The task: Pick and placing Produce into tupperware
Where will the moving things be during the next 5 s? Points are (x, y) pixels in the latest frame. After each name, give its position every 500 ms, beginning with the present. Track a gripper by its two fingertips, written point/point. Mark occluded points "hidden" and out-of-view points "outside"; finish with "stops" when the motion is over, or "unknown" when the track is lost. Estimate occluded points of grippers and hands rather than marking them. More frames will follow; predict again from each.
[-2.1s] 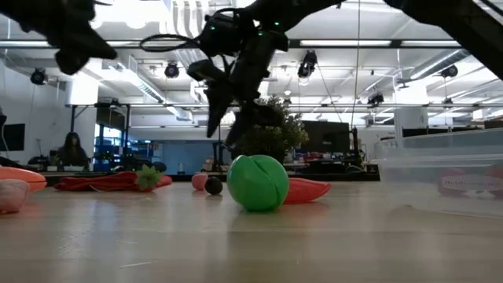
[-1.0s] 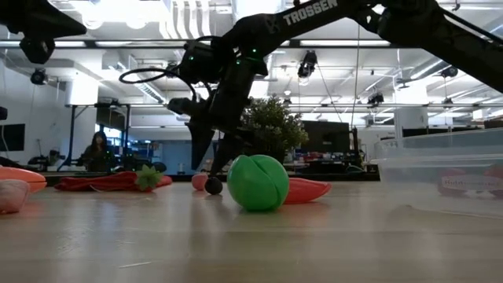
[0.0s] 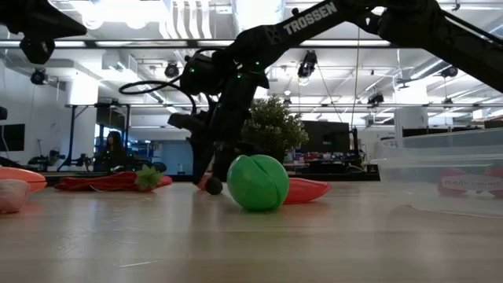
small pink toy fruit: (205, 182) (206, 182) (249, 133) (336, 100) (411, 135) (443, 181) (428, 182) stops
robot's right gripper: (195, 184)/(208, 188) (202, 185)/(207, 186) (244, 133)/(249, 134) (350, 96)/(356, 98) (423, 157)/(433, 157) (441, 173)/(456, 171) (388, 130)/(413, 131) (330, 114)/(334, 119) (324, 166)/(317, 169) (303, 188)/(294, 190) (298, 203)/(292, 201)

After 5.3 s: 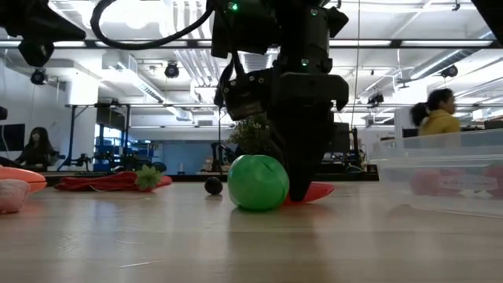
red toy chili pepper: (300, 193) (363, 181) (425, 169) (474, 162) (469, 172) (465, 180) stops
small dark round fruit: (214, 186) (214, 186) (214, 186) (214, 186) (214, 186) (214, 186) (216, 186) (225, 186) hidden hidden hidden
robot's right gripper: (295, 203)/(293, 201) (301, 144)/(302, 146) (421, 104)/(422, 105) outside (501, 136)/outside (263, 104)/(283, 115) (193, 152)/(215, 162) (205, 175)/(223, 177) (224, 185)/(244, 184) (237, 191)/(251, 189) (226, 181)/(245, 181)

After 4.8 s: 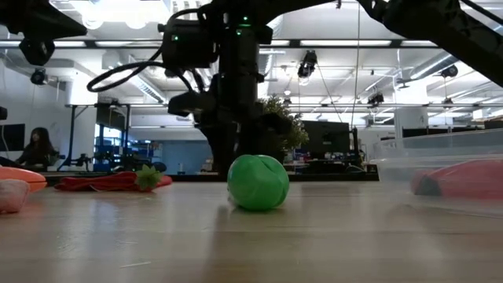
small dark round fruit: hidden hidden hidden hidden (397, 122) (479, 134) hidden hidden hidden hidden hidden
robot's left gripper: (90, 38)/(90, 38) (90, 37)/(90, 37) (90, 37)/(90, 37) (90, 38)/(90, 38) (90, 37)/(90, 37) (90, 37)/(90, 37) (90, 37)/(90, 37) (96, 44)/(96, 44) stops
robot's right gripper: (226, 179)/(243, 179) (224, 188)/(242, 188) (234, 191)/(240, 191) (275, 157)/(279, 157) (397, 108)/(401, 108) outside (487, 129)/outside (302, 124)/(323, 133) (183, 136)/(199, 145) (160, 148)/(179, 158) (138, 171)/(157, 179)

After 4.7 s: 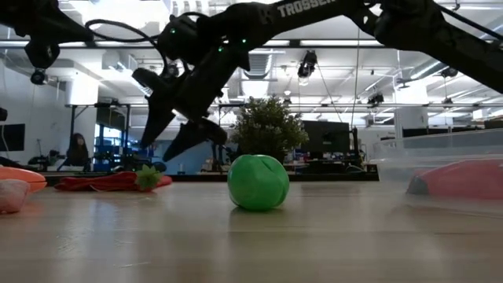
green toy cabbage: (258, 182) (258, 182) (258, 182) (258, 182) (258, 182) (261, 183) (264, 183) (267, 183) (269, 182) (271, 181) (275, 154)
robot's left gripper: (96, 44)/(96, 44) (96, 45)/(96, 45) (96, 44)/(96, 44) (97, 53)/(97, 53) (97, 59)/(97, 59) stops
robot's right gripper: (144, 147)/(163, 157) (136, 179)/(155, 186) (164, 145)/(181, 153) (251, 139)/(261, 144) (263, 126)/(278, 134) (249, 155)/(273, 162) (260, 187)/(286, 187) (246, 172)/(273, 172) (275, 207)/(302, 197) (253, 203)/(282, 197) (274, 200)/(292, 194)

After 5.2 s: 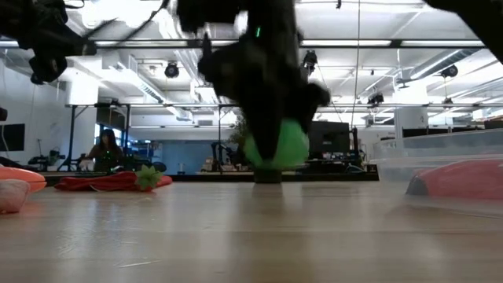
green toy cabbage: (276, 144) (389, 30) (474, 102) hidden hidden hidden hidden hidden hidden hidden hidden
robot's left gripper: (97, 59)/(97, 59) (97, 59)/(97, 59) (97, 59)/(97, 59) (97, 59)/(97, 59) (99, 54)/(99, 54) (97, 51)/(97, 51) (97, 52)/(97, 52) (97, 54)/(97, 54) (75, 99)/(75, 99) (22, 118)/(22, 118) (32, 143)/(32, 143)
robot's right gripper: (273, 164)/(292, 164) (372, 49)/(394, 56) (470, 113)/outside outside (237, 98)/(271, 118) (164, 145)/(192, 155) (135, 153)/(159, 161) (163, 130)/(183, 138) (238, 30)/(255, 39) (267, 46)/(285, 52) (274, 34)/(287, 44)

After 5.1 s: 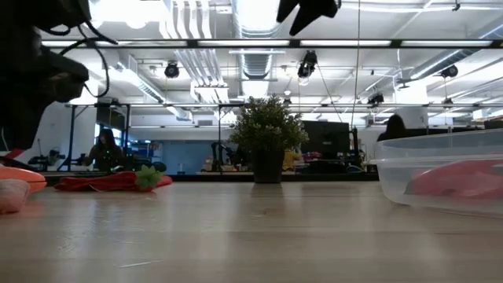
purple striped toy onion: hidden hidden hidden hidden (13, 172) (53, 174) (73, 175) (95, 176) (113, 177) (125, 177) (137, 177)
orange toy carrot: (16, 180) (16, 180) (16, 180) (18, 180) (20, 180) (12, 184) (4, 183) (5, 193) stops
pink plush toy: (11, 196) (11, 196) (11, 196) (11, 196) (11, 196) (13, 198) (20, 199) (25, 198) stops
robot's left gripper: (25, 145)/(25, 145) outside/(15, 131) outside outside outside (7, 162)/outside (50, 113)/(55, 105) (59, 145)/(71, 139) (97, 154)/(116, 149) (113, 164)/(133, 158) (131, 179)/(151, 173)
robot's right gripper: (280, 25)/(291, 36) (307, 11)/(312, 20) (315, 19)/(322, 31) (296, 13)/(306, 27) (296, 12)/(307, 27) (297, 13)/(308, 28) (301, 16)/(312, 30) stops

